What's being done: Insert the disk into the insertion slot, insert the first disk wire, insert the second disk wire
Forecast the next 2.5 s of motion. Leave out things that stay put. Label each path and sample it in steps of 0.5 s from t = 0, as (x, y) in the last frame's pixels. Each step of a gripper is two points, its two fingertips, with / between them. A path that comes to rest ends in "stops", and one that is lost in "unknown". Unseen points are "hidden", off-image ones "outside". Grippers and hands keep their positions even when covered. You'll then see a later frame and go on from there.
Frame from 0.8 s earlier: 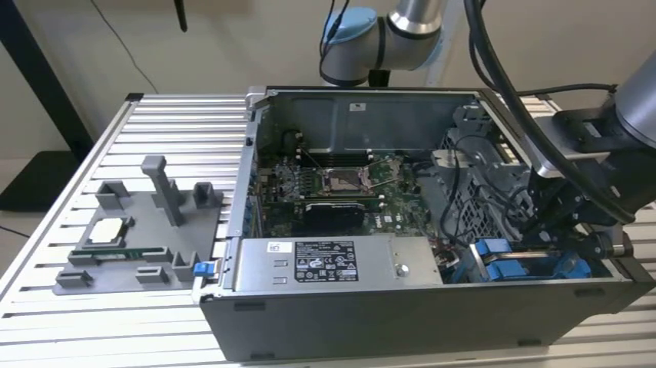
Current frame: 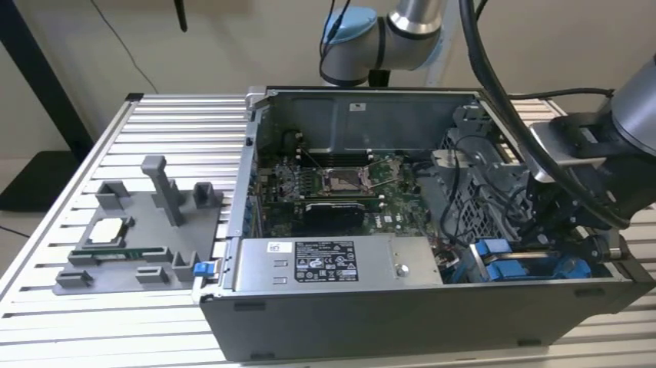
gripper: (530, 238)/(530, 238) (528, 240)/(528, 240) (524, 195)/(559, 263) (533, 181)/(571, 251) (537, 175)/(575, 245) (537, 175)/(576, 245)

